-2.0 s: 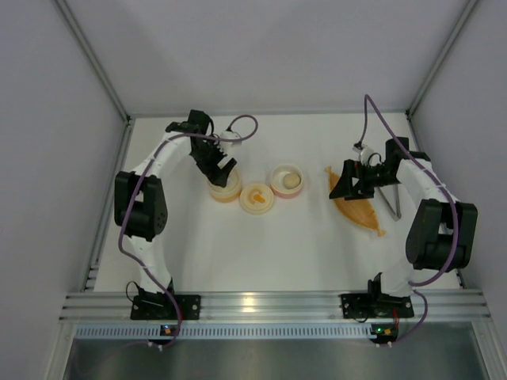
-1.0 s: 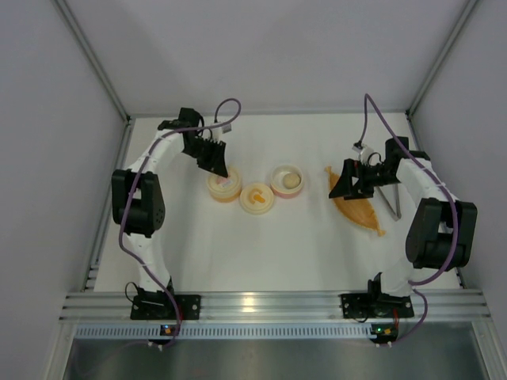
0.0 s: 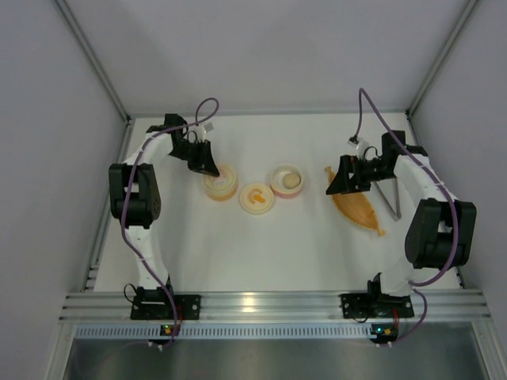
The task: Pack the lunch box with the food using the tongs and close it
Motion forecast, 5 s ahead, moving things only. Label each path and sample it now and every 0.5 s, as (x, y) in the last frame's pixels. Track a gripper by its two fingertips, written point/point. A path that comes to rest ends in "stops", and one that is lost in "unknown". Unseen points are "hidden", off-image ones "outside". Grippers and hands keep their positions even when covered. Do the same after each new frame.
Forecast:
cream lid with orange handle: (257, 198) (257, 198) (257, 198) (257, 198) (257, 198) (257, 198) (259, 202) (255, 210) (262, 198) (288, 164) (291, 172)
robot's left gripper: (217, 175)/(219, 175) (217, 175)/(220, 173) (201, 150)/(209, 150) (195, 159)/(199, 154) (191, 158)/(194, 153) (192, 163)/(195, 157) (190, 164)/(192, 158) (186, 165)/(189, 158) (173, 162)/(182, 157) (181, 166)/(190, 162) (182, 163)/(190, 158)
robot's right gripper: (326, 193)/(340, 192) (324, 194)/(338, 193) (293, 181)/(299, 159) (267, 199)/(258, 177) (261, 196)/(251, 178) (254, 199)/(248, 190) (259, 203)/(256, 200) (257, 206)/(257, 206) (263, 199)/(263, 199) (289, 158)/(289, 158) (290, 169)/(290, 169)

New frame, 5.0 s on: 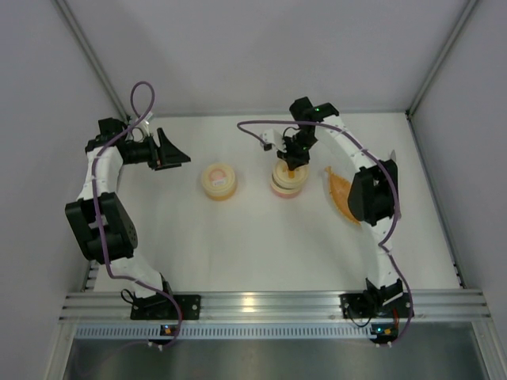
cream lid with orange handle: (291, 173) (290, 174) (289, 176) (288, 177) (287, 177) (286, 177) (286, 180) (290, 198) (291, 212) (286, 216) (278, 216)
pink round container: (287, 181) (287, 181) (287, 181) (287, 181) (287, 181) (286, 181) (286, 184) (290, 202) (291, 216) (286, 220) (278, 221)
robot's right gripper: (290, 169)/(290, 169) (289, 170)/(289, 170) (288, 173)/(288, 172) (287, 174)/(287, 174) (286, 174)/(286, 173) (286, 174)/(286, 174) (284, 176)/(284, 176) (291, 200)/(291, 200) (291, 212)/(291, 212) (289, 214)/(289, 213) (283, 217)/(283, 217)

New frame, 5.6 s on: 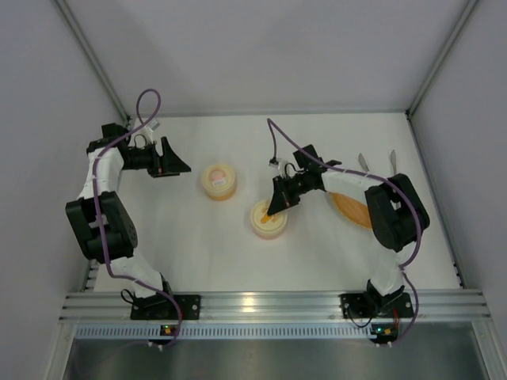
cream lid with orange handle: (268, 217) (267, 213) (269, 204) (270, 200) (271, 199) (276, 197) (280, 195) stops
pink round container: (269, 222) (268, 217) (269, 208) (270, 204) (271, 203) (276, 201) (280, 199) stops
robot's right gripper: (269, 214)/(269, 214) (265, 211)/(268, 210) (263, 204)/(269, 200) (261, 201)/(270, 195) (266, 194)/(271, 195) (276, 189)/(281, 191) (276, 185)/(282, 189) (286, 182)/(289, 187) (290, 172)/(291, 172) (279, 186)/(279, 186) (280, 192)/(280, 192)

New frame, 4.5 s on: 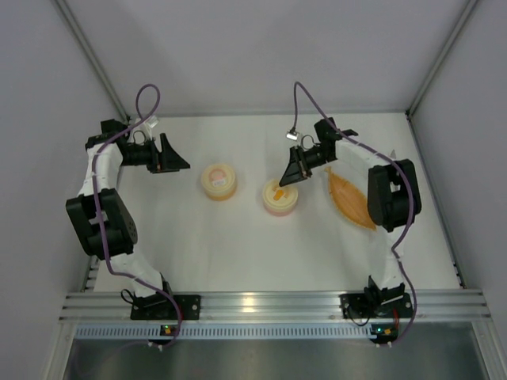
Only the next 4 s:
yellow round container: (219, 184) (219, 184) (219, 184) (219, 184) (227, 190) (245, 200) stops
cream lid with pink handle: (218, 179) (218, 179) (218, 179) (218, 179) (226, 186) (245, 195) stops
robot's left gripper: (180, 168)/(190, 165) (178, 168)/(189, 164) (187, 162)/(201, 158) (204, 170)/(217, 168) (212, 180)/(222, 179) (232, 188)/(241, 188) (219, 169)/(235, 172) (169, 161)/(191, 164) (159, 186)/(184, 189)
robot's right gripper: (279, 185)/(279, 185) (280, 192)/(280, 192) (278, 193)/(278, 193) (276, 184)/(280, 186) (282, 176)/(286, 178) (286, 175)/(290, 177) (288, 170)/(296, 170) (334, 170)/(353, 169) (344, 192)/(368, 188)

